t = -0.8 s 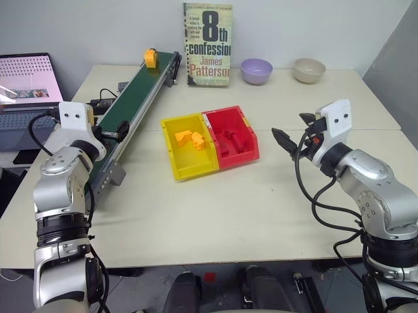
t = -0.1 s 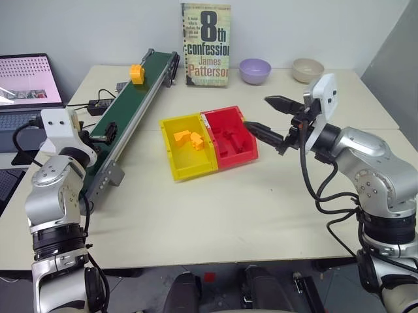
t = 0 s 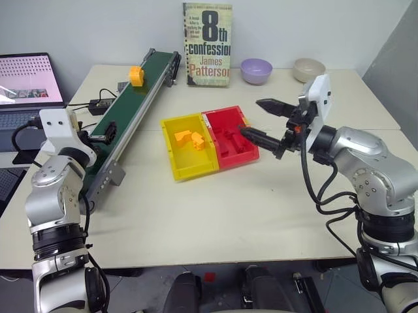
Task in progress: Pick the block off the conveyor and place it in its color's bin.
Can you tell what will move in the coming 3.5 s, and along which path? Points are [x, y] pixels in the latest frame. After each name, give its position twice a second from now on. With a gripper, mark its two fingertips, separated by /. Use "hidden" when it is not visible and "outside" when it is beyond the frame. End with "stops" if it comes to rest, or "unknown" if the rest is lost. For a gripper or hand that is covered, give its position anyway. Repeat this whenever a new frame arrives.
orange-yellow block: [137, 76] [125, 91] [114, 106] [100, 124] [89, 138] [122, 114] [162, 133] [188, 155]
left gripper: [114, 123]/[80, 122] [115, 124]/[81, 123] [117, 125]/[83, 125] [113, 129]/[80, 128] [102, 135]/[78, 134] [136, 112]/[114, 107] [178, 121]/[161, 111] [203, 133]/[187, 119]
right gripper: [239, 130]/[255, 102] [233, 139]/[247, 109] [226, 149]/[238, 116] [225, 153]/[236, 121] [226, 153]/[238, 120] [240, 156]/[256, 127] [250, 166]/[269, 138] [255, 171]/[275, 143]

